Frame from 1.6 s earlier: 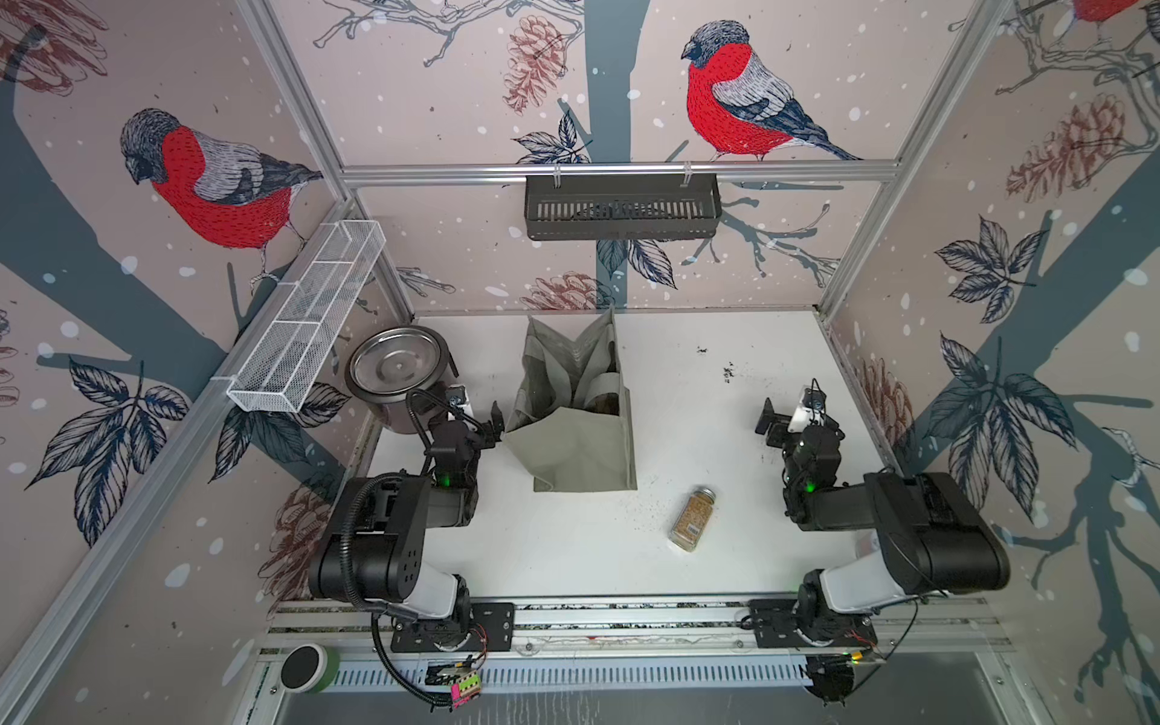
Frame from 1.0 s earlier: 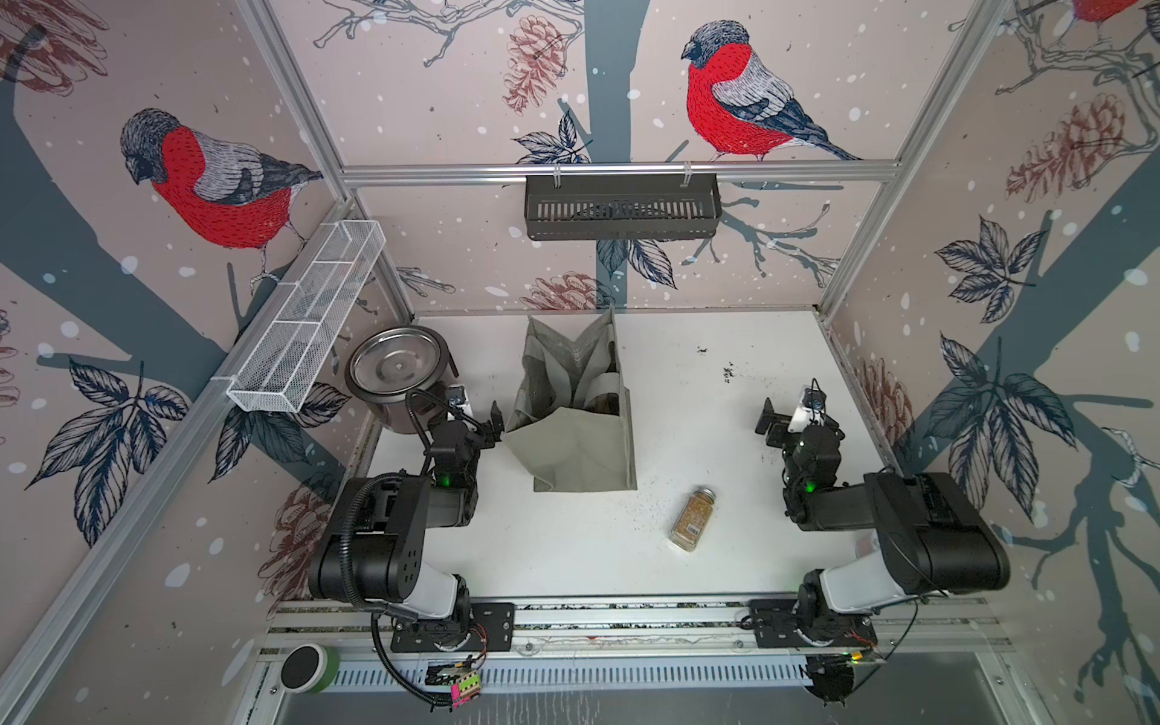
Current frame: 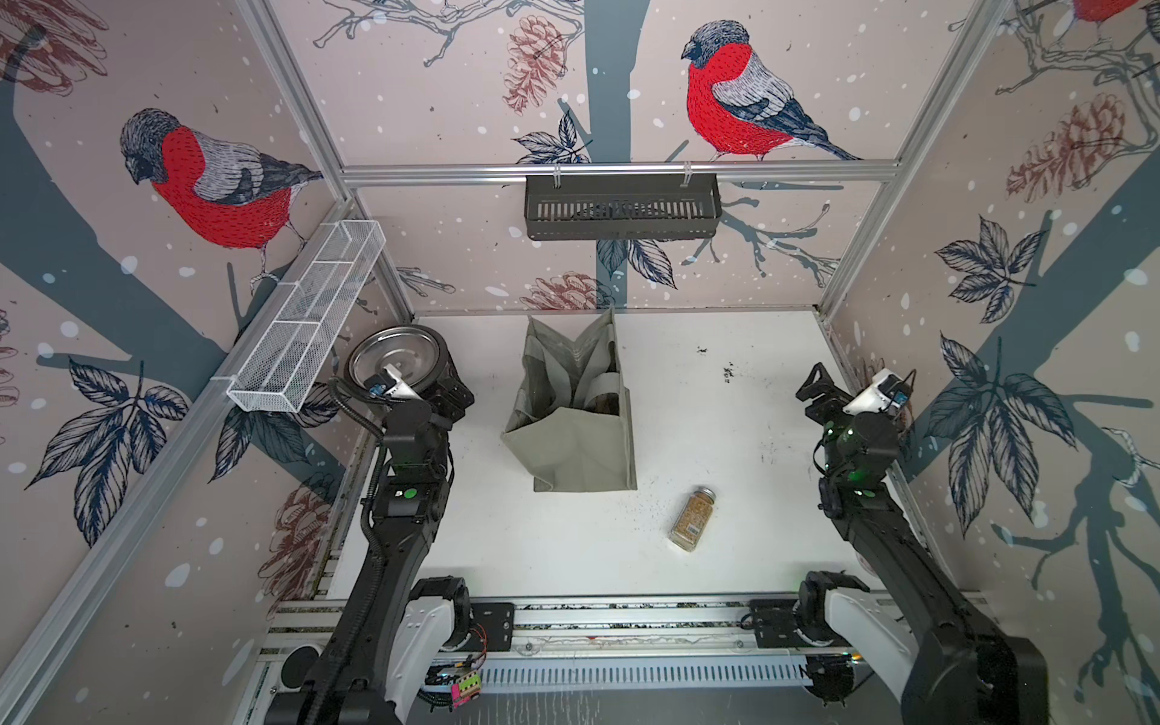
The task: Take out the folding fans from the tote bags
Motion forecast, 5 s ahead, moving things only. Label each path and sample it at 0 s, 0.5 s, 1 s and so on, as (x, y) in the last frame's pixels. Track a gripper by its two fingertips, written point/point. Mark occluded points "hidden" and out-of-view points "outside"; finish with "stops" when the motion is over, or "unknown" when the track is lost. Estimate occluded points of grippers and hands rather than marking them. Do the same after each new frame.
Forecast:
olive green tote bag: (573, 408) (573, 408) (573, 408) (573, 408) (573, 408) (573, 408) (574, 408) (580, 405) (600, 399) (599, 397) (584, 386)
bamboo folding fan with pink tassel: hidden hidden hidden hidden hidden hidden (580, 410) (586, 407) (596, 397) (593, 395) (577, 382)
bamboo folding fan with pink tassel: hidden hidden hidden hidden hidden hidden hidden hidden (589, 399) (586, 396) (569, 385)
robot's left gripper: (409, 395)/(448, 369) (453, 339)/(494, 329) (512, 357)/(543, 353) (522, 367)/(538, 367) (519, 366)/(526, 366) (522, 366)/(528, 367) (523, 368)/(528, 368) (524, 370)/(529, 370) (522, 367)/(530, 368) (527, 328)/(556, 332) (507, 377)/(547, 379)
robot's right gripper: (817, 365)/(857, 390) (722, 357)/(759, 365) (626, 357)/(666, 352) (587, 364)/(627, 356) (608, 356)/(654, 337) (582, 395)/(611, 357) (600, 404)/(620, 368) (621, 357)/(627, 349) (683, 356)/(693, 355) (679, 361)/(685, 362) (679, 363)/(685, 364)

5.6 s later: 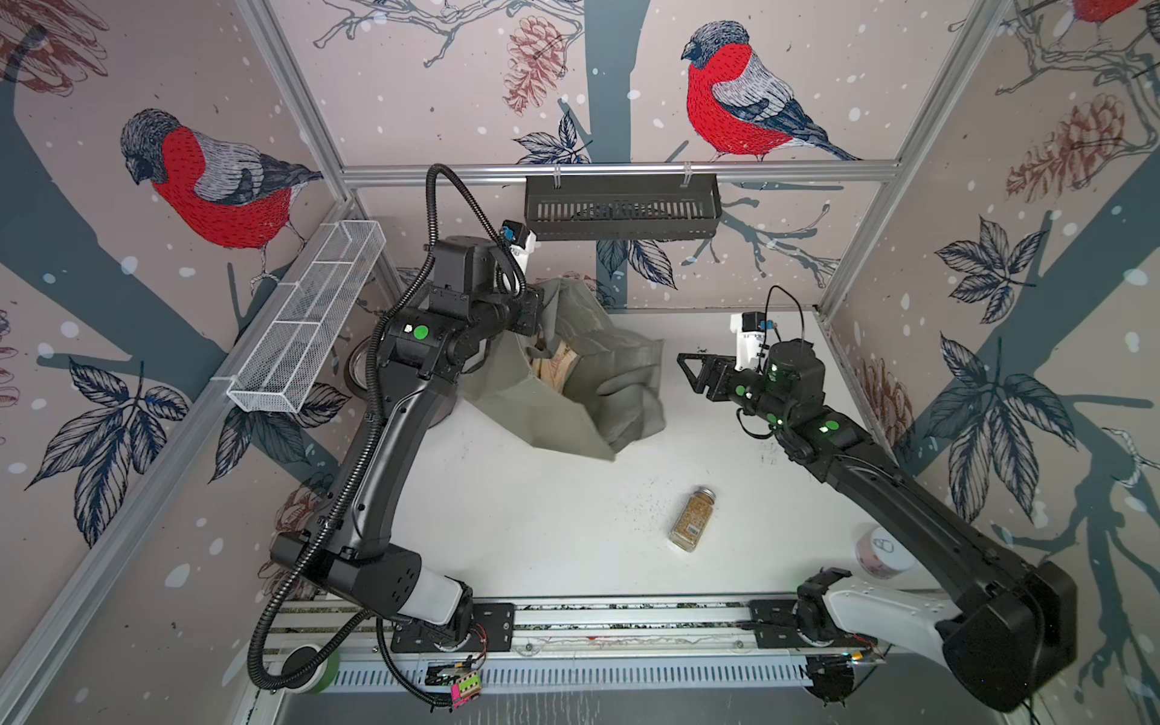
olive green tote bag: (565, 373) (550, 394) (551, 408) (550, 407) (548, 406) (547, 407) stops
bamboo folding fan with pink tassel: (558, 368) (545, 391) (553, 417) (552, 420) (551, 422) (550, 424) stops
bamboo folding fan with pink tassel: (549, 372) (536, 394) (546, 420) (546, 423) (546, 425) (543, 426) stops
robot's left gripper: (537, 293)/(538, 293) (580, 367)/(580, 368) (578, 354)/(579, 354) (574, 353)/(575, 353) (574, 352)/(574, 352) (574, 357)/(574, 357) (568, 357)/(568, 357) stops
robot's right gripper: (679, 357)/(701, 358) (671, 409)/(697, 405) (628, 467)/(654, 452) (589, 475)/(607, 456) (563, 453)/(584, 437) (580, 460)/(582, 458) (600, 535)/(606, 515) (575, 484)/(591, 454) (570, 507)/(576, 494) (586, 519)/(597, 488) (532, 469)/(554, 459)

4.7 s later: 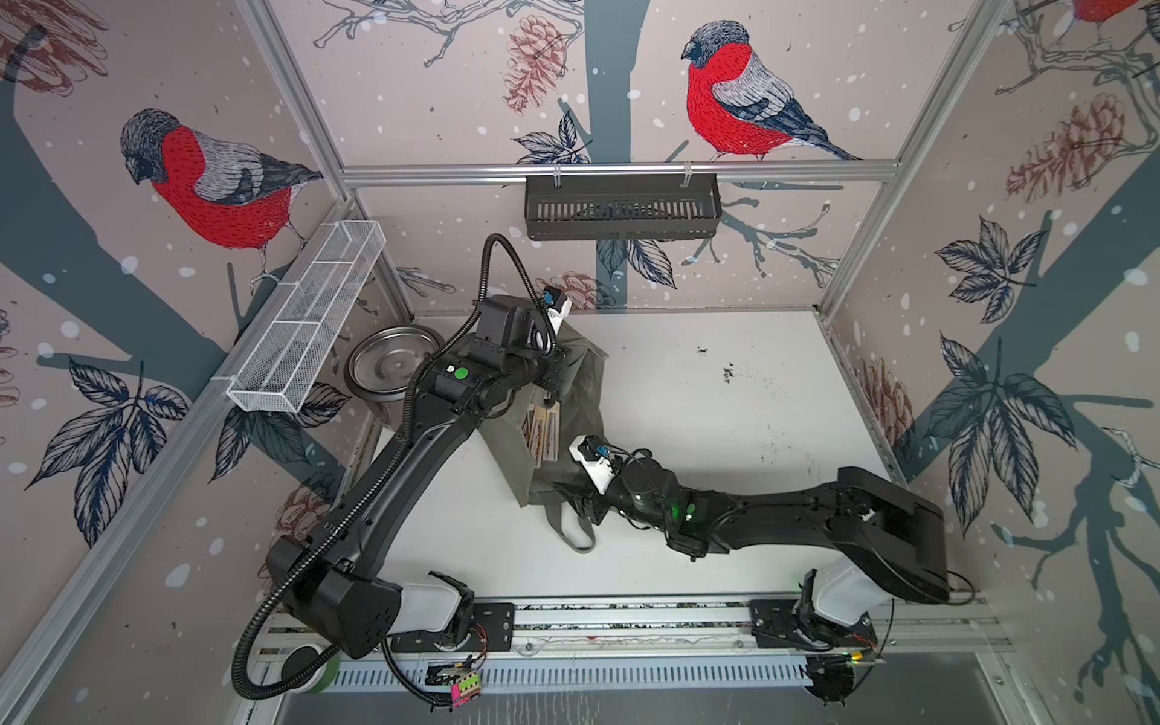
robot's right gripper: (553, 484)/(571, 461) (532, 464)/(555, 459) (543, 456)/(566, 455) (543, 447)/(564, 448) (536, 448)/(548, 449) (542, 459)/(545, 459) (564, 472)/(568, 472) (561, 483)/(575, 480) (551, 478)/(567, 474) (549, 475)/(571, 465) (562, 481)/(575, 475)

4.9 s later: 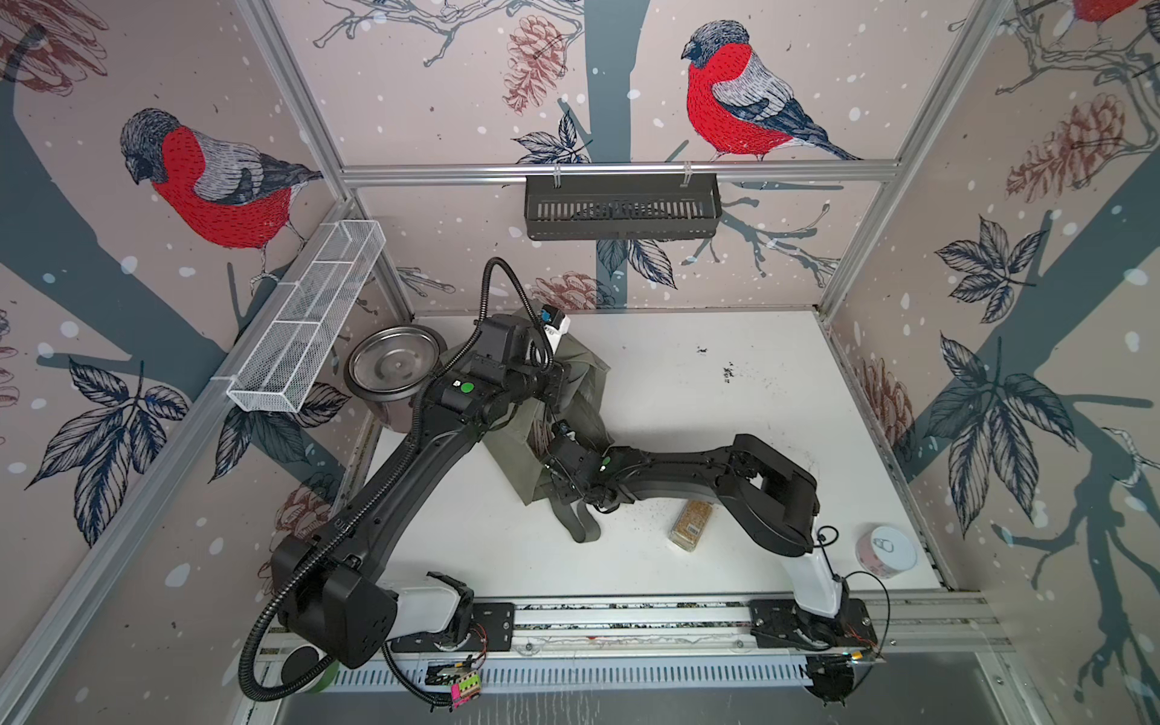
bamboo folding fan with pink tassel: (549, 440) (553, 440) (569, 446) (596, 457) (634, 447) (681, 398) (692, 342) (667, 318) (659, 327) (656, 335) (654, 339)
robot's right gripper: (560, 480)/(574, 474) (568, 476)/(579, 472) (575, 479)/(585, 475) (607, 499)/(616, 494) (648, 497)/(656, 491) (699, 432)/(709, 431) (688, 374)/(698, 375) (663, 329)/(672, 329) (658, 355)/(666, 355) (649, 358)/(665, 357) (649, 360)/(670, 360)

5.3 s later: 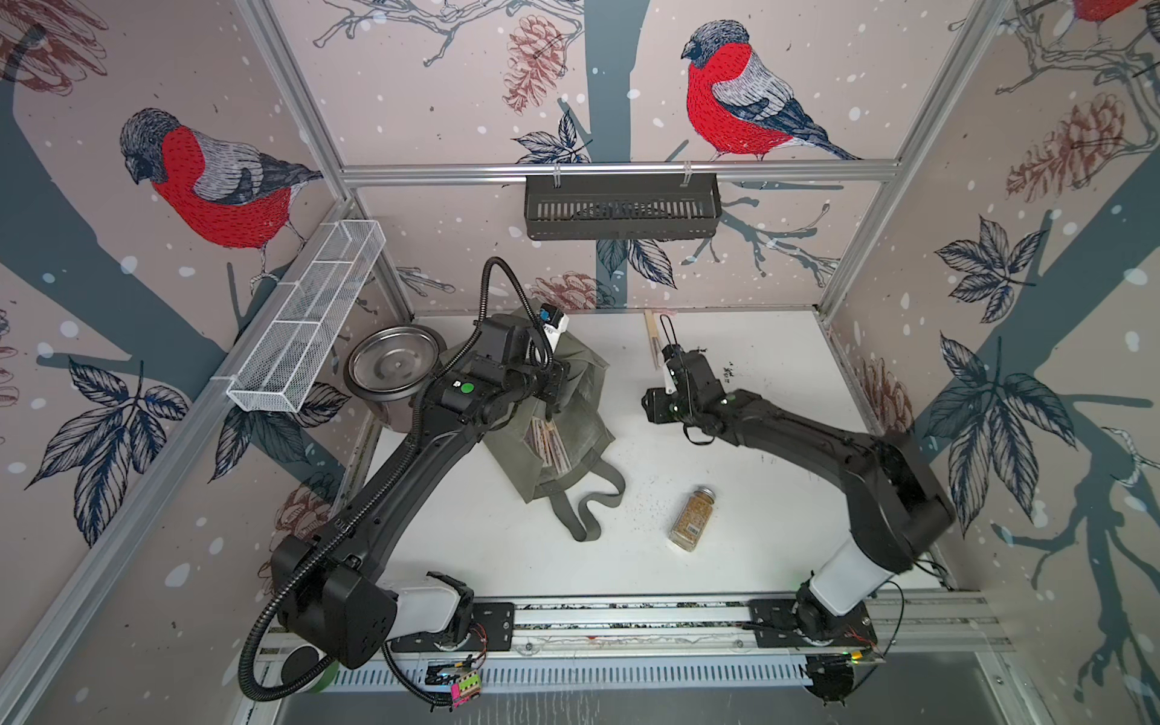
robot's right gripper: (643, 402)/(663, 400) (602, 487)/(622, 476) (549, 501)/(566, 493) (536, 470)/(551, 467) (529, 458)/(546, 457) (530, 457)/(546, 456) (526, 457)/(541, 456) (532, 460)/(542, 459) (540, 470)/(550, 469) (566, 478)/(576, 475) (557, 474)/(571, 469)

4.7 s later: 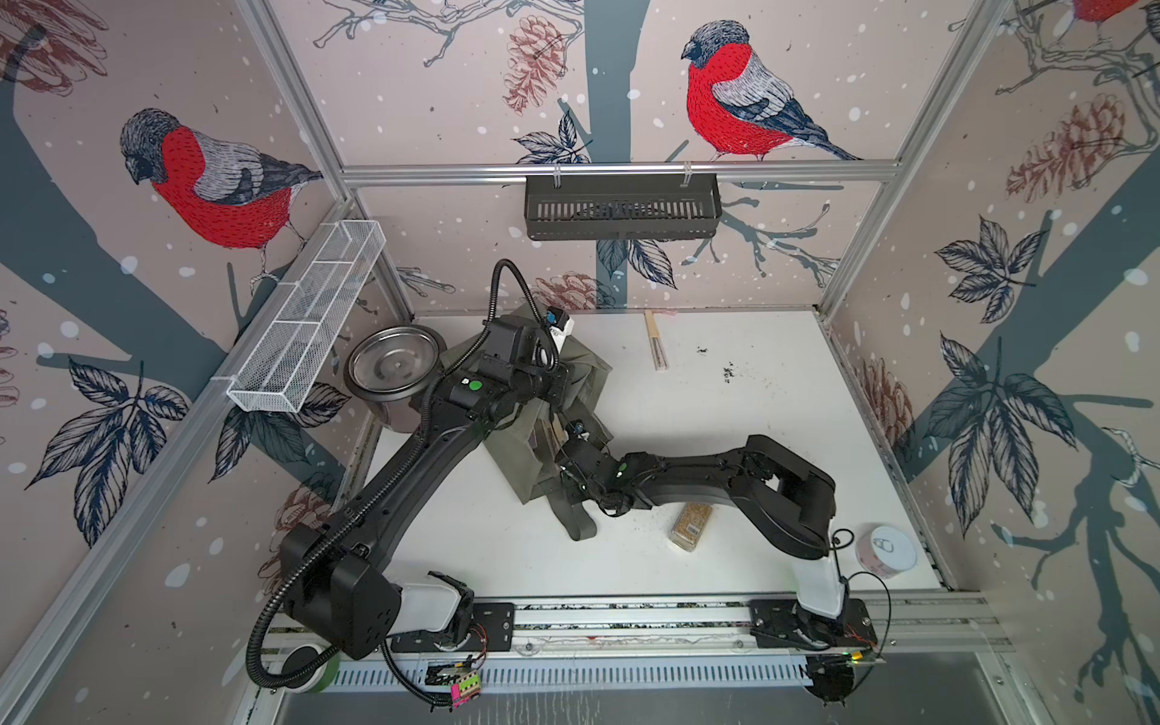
bamboo folding fan with pink tassel: (553, 442) (546, 440) (547, 440) (564, 448) (577, 451) (598, 448) (642, 424) (692, 388) (687, 360) (681, 332) (678, 340)
robot's right gripper: (565, 479)/(575, 476) (557, 473)/(569, 469) (560, 469)/(570, 465) (574, 476)/(582, 473) (588, 480)/(595, 476) (612, 474)/(618, 470) (660, 464)/(667, 461) (702, 415)/(709, 415) (699, 346)/(704, 347) (683, 345)/(689, 346) (679, 361)/(684, 362)

